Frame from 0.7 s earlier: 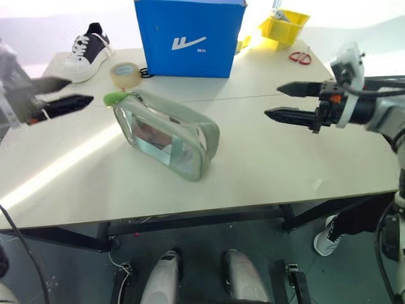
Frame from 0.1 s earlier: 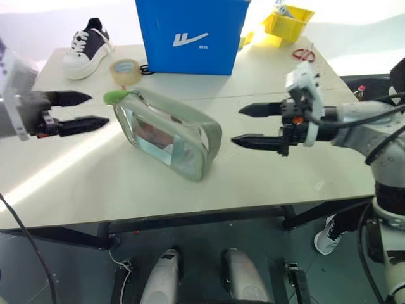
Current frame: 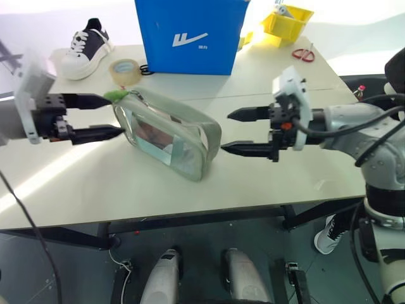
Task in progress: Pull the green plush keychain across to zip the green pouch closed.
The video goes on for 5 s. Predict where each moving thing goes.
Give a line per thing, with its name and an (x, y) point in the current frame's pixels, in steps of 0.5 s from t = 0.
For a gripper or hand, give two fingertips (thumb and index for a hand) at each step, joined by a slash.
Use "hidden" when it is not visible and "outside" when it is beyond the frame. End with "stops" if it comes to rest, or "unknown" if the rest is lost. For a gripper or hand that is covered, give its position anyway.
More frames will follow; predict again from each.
green zippered pouch: (168, 134) (175, 126) (183, 119) (185, 116) (184, 116) (182, 119) (180, 124) stops
green plush keychain: (116, 96) (124, 98) (133, 100) (135, 102) (133, 103) (133, 108) (129, 115) (127, 119) (126, 117) (134, 114) (146, 110)
left gripper: (113, 102)/(125, 130) (122, 109)/(133, 139) (131, 116)/(141, 147) (128, 116)/(139, 146) (118, 112)/(131, 140) (117, 113)/(131, 140) (114, 111)/(129, 139) (114, 110)/(128, 137) (116, 111)/(132, 135) (123, 108)/(137, 131) (130, 100)/(142, 126)
right gripper: (227, 117)/(220, 147) (229, 115)/(225, 134) (232, 113)/(229, 122) (224, 101)/(221, 116) (208, 90)/(205, 112) (204, 108)/(201, 117) (204, 115)/(200, 123) (203, 119)/(199, 126) (203, 118)/(198, 126) stops
human hand: outside outside outside outside (375, 93)/(369, 100) (370, 94)/(363, 101) (390, 107)/(385, 114) (394, 107)/(389, 114) (374, 87)/(368, 94) (369, 86)/(362, 94) (371, 89)/(364, 97)

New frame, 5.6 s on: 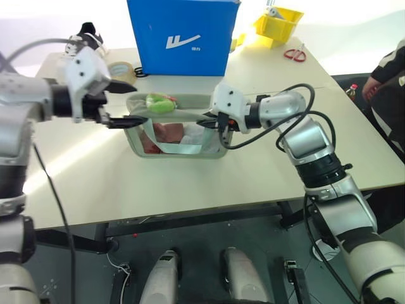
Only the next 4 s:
green plush keychain: (161, 104) (162, 105) (162, 106) (160, 107) (168, 98) (221, 92) (248, 115) (242, 135) (237, 137)
left gripper: (137, 89)/(149, 119) (131, 110)/(137, 125) (136, 122)/(139, 127) (135, 123)/(138, 129) (136, 123)/(140, 129) (138, 123)/(142, 128) (139, 122)/(142, 127) (139, 121)/(142, 126) (134, 110)/(143, 126)
right gripper: (201, 115)/(196, 122) (201, 115)/(196, 123) (194, 98)/(189, 115) (172, 82)/(169, 112) (171, 90)/(169, 106) (225, 91)/(223, 96) (248, 112)/(245, 116) (252, 117)/(240, 129) (254, 107)/(243, 132)
human hand: (373, 92)/(366, 100) (382, 103)/(374, 110) (393, 112)/(385, 120) (385, 104)/(377, 111) (378, 96)/(369, 105) (392, 107)/(384, 115) (390, 103)/(382, 111) (386, 101)/(378, 109) outside

